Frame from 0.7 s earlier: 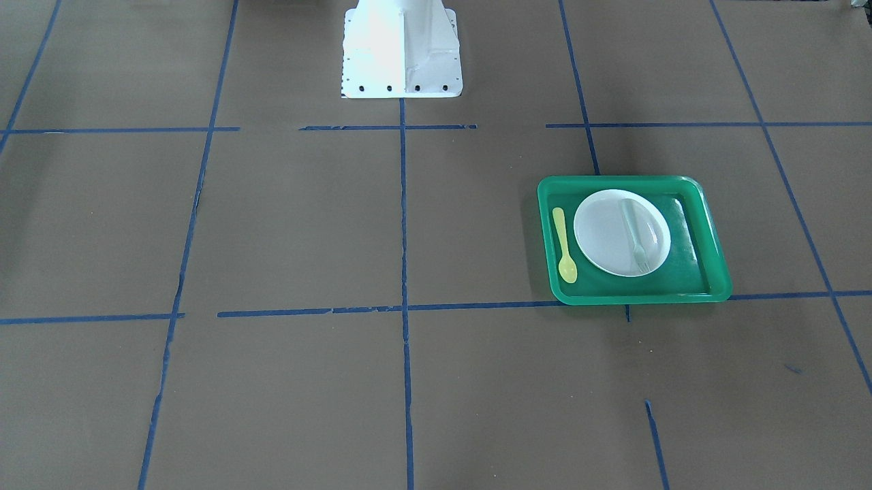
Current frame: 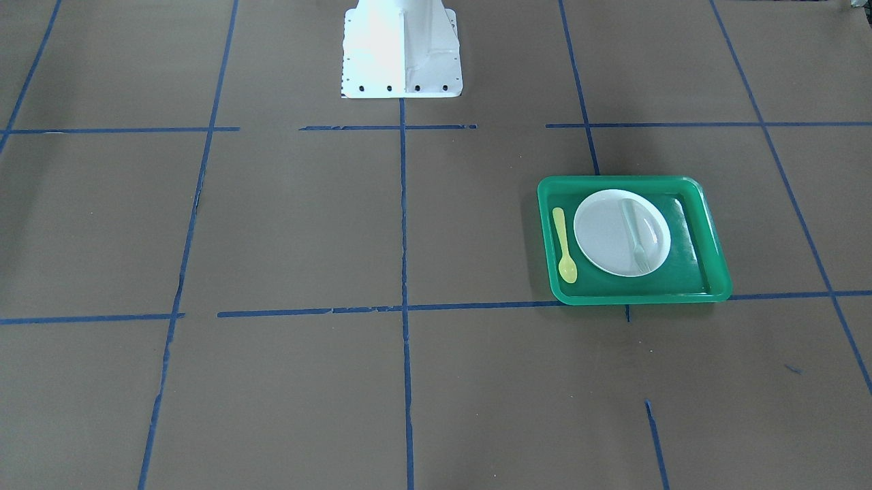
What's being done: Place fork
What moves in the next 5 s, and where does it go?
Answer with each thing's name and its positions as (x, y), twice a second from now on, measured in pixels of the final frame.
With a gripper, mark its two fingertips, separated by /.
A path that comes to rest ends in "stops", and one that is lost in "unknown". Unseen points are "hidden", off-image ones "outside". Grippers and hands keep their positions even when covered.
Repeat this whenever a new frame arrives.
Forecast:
pale plastic fork: (635, 234) (635, 234) (635, 234) (635, 234) (635, 234) (636, 234) (654, 239) (673, 244) (691, 249) stops
robot's left gripper: outside (830, 212)/(776, 202) (703, 229)/(657, 224) (664, 228)/(621, 225) (651, 223)/(609, 220) (642, 224)/(611, 221) (627, 222)/(621, 222) (637, 224)/(633, 223) (678, 226)/(673, 226) (685, 234)/(681, 234) (681, 234)/(677, 233)

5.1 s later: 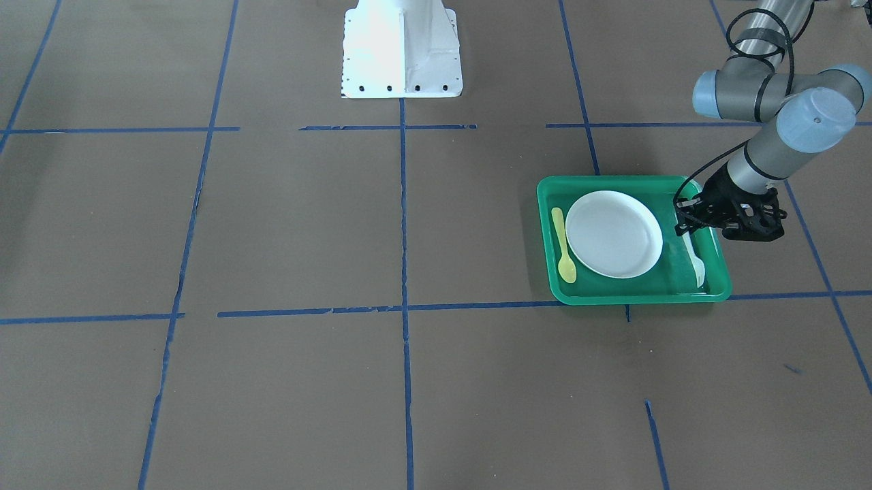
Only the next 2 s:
pale plastic fork: (692, 253) (669, 255) stops
robot's left gripper: (680, 233)/(675, 233) (687, 232)/(666, 230) (728, 225)/(685, 223) outside/(821, 204) outside

